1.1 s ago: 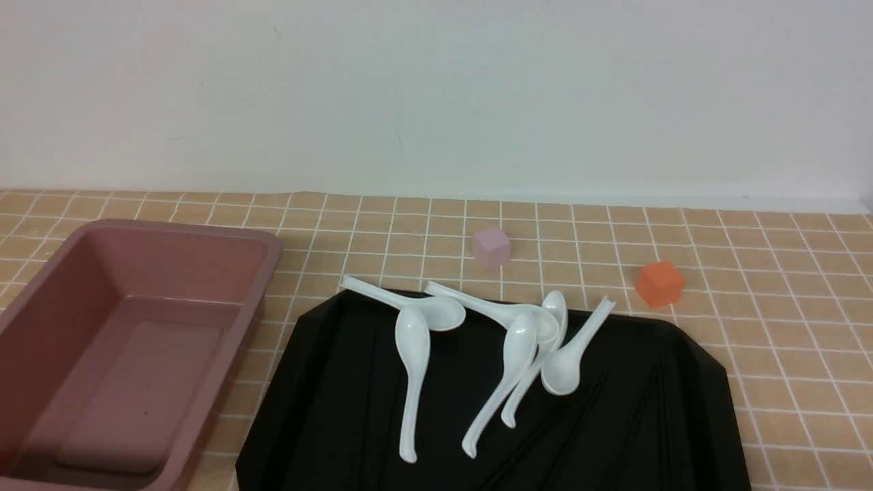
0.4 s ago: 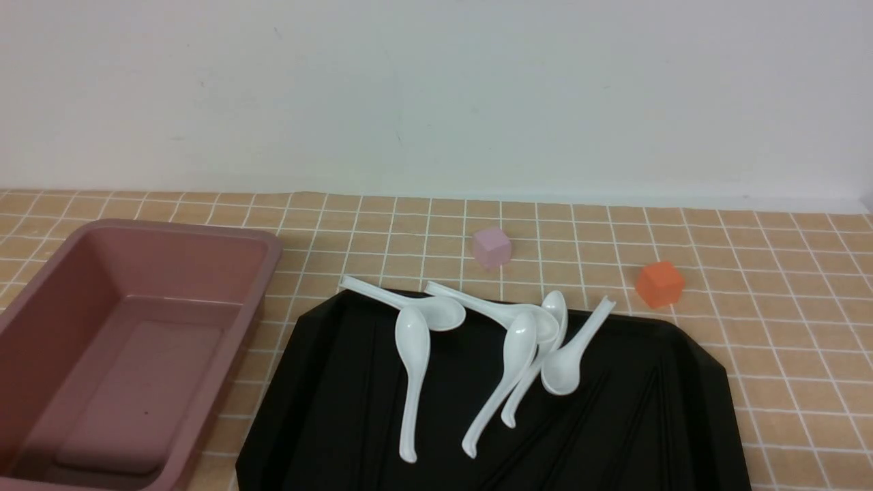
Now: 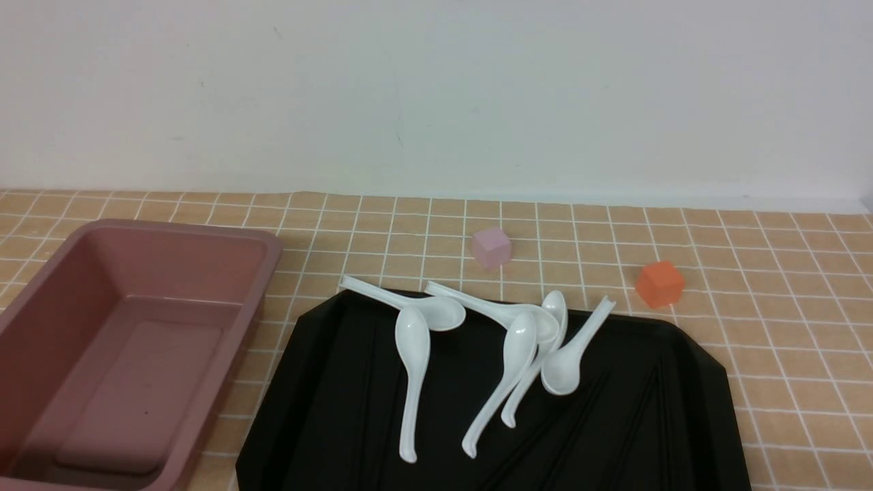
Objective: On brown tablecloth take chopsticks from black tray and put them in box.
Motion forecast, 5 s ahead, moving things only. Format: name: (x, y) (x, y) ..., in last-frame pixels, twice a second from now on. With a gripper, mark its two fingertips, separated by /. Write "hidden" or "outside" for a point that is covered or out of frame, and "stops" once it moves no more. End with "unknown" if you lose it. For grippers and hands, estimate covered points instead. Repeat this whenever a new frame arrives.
black chopstick with gold end: (366, 413) (366, 413) (366, 413) (366, 413) (366, 413) (366, 413) hidden hidden hidden hidden (177, 316)
black chopstick with gold end: (391, 419) (391, 419) (391, 419) (391, 419) (391, 419) (391, 419) hidden hidden hidden hidden (186, 316)
robot's left gripper: outside outside outside outside (194, 482)/(194, 482) (339, 471)/(339, 471) outside (346, 486)/outside (363, 485)/(385, 488) (328, 487)/(344, 489) (104, 350)/(125, 345)

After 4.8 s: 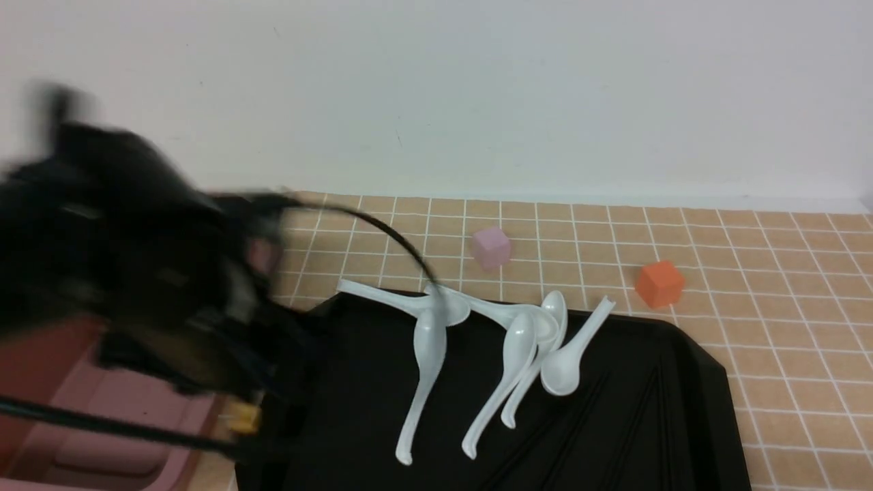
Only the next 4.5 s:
black chopstick with gold end: (250, 322) (33, 303) (87, 373) (98, 387) stops
black chopstick with gold end: (259, 322) (41, 303) (139, 368) (158, 381) stops
robot's left gripper: (248, 380)/(266, 379) (22, 354)/(42, 351) (49, 394)/(98, 389) (42, 380)/(42, 380) (63, 469)/(63, 469) (33, 465)/(33, 465) outside outside stops

